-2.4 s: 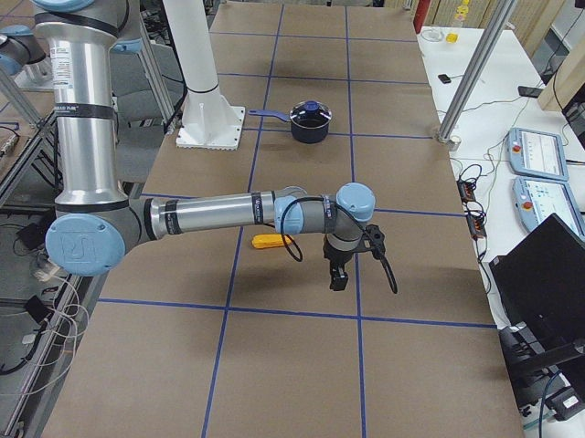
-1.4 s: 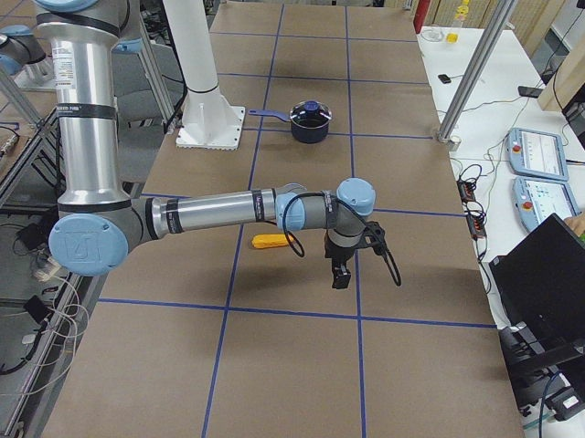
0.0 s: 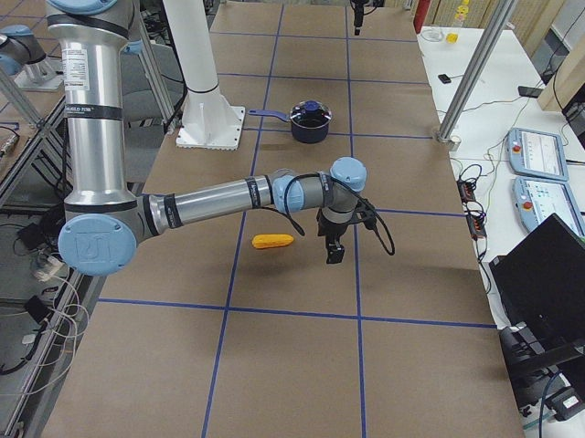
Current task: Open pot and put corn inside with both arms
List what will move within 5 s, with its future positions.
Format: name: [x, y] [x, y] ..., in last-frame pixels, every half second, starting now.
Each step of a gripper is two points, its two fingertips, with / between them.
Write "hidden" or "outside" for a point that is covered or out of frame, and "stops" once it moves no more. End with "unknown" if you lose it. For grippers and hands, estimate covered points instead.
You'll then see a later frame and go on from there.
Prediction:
glass lid with blue knob: [311, 113] [311, 113] [311, 113] [311, 113] [311, 113] [311, 113] [311, 113] [311, 113] [311, 113] [313, 111] [319, 103]
left gripper: [334, 264]/[336, 257] [320, 251]/[323, 245] [307, 239]/[310, 232] [298, 235]/[301, 229] [290, 235]/[293, 229] [286, 235]/[289, 229] stops
right gripper: [356, 36]/[357, 32] [347, 55]/[348, 51] [337, 75]/[338, 71] [329, 88]/[330, 83] [321, 98]/[321, 93] [315, 104]/[316, 99] [313, 107]/[314, 101] [312, 108]/[312, 103] [311, 108]/[312, 104] [313, 105]/[313, 102] [319, 97]/[319, 93]

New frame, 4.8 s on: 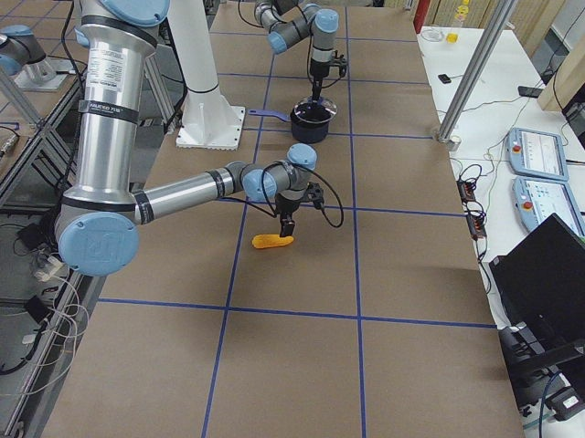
yellow corn cob: [272, 241] [272, 241] [272, 241] [272, 241] [272, 241] [272, 241] [272, 240] [274, 231] [284, 205] [295, 179] [299, 143]
glass lid with blue knob: [315, 109] [326, 93] [337, 78] [343, 67] [344, 61] [346, 55] [346, 51] [345, 51] [342, 49] stops
left gripper: [285, 237]/[288, 231] [283, 241]/[286, 234] [282, 244]/[284, 237] [280, 247]/[282, 238] [279, 247]/[280, 239] [277, 247]/[279, 239] [277, 245]/[278, 237] [280, 236]/[279, 228] [290, 209]/[289, 202] [301, 182]/[299, 176] [304, 147]/[303, 141]
right gripper: [315, 102]/[315, 99] [326, 88]/[326, 84] [336, 73]/[336, 69] [342, 62]/[342, 59] [343, 57]/[344, 53] [344, 51]/[345, 48] [344, 47]/[345, 44] [343, 47]/[344, 44] [341, 46]/[342, 42] stops

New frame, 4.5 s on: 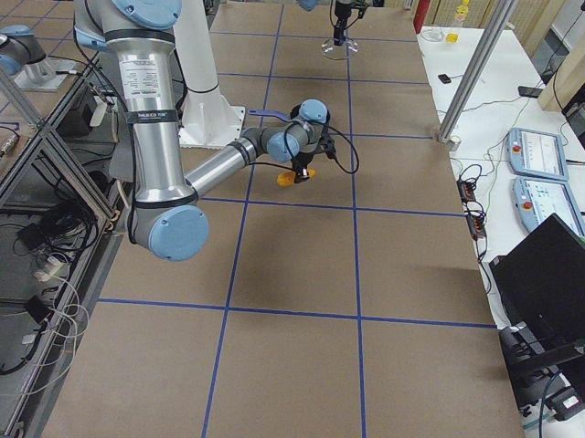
yellow corn cob: [295, 177] [300, 141] [303, 113] [304, 107] [305, 101] [305, 106] [306, 114] [307, 122] [308, 128] hidden hidden
glass lid with blue knob: [339, 47] [338, 50] [337, 53] [336, 59] [335, 64] stops
left gripper: [302, 181]/[300, 174] [304, 145]/[303, 139] [306, 118]/[306, 112] [307, 112]/[307, 106] [308, 106]/[308, 100] [309, 109]/[309, 103] [315, 110]/[315, 105] [321, 111]/[321, 106] [333, 122]/[334, 116] [357, 149]/[359, 142] [377, 176]/[382, 169]
right gripper: [338, 45]/[339, 41] [337, 46]/[338, 43] [336, 49]/[337, 46] [335, 55]/[336, 51] [335, 61]/[336, 57] [336, 62]/[336, 58] [341, 53]/[342, 48] [347, 43]/[347, 39] [350, 37]/[351, 33] outside outside

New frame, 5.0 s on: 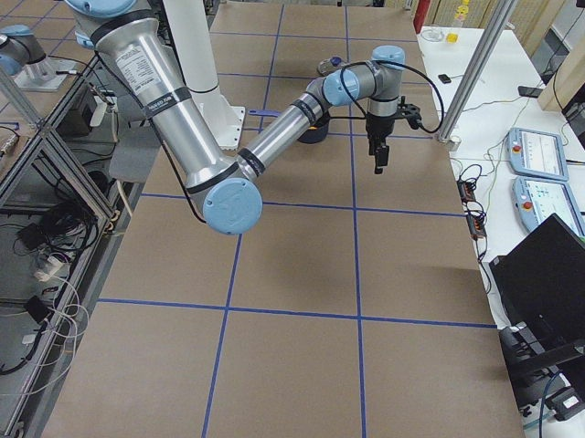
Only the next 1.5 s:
left gripper: [378, 173]/[383, 166] [363, 209]/[367, 203] [347, 245]/[351, 240] [335, 275]/[338, 270]

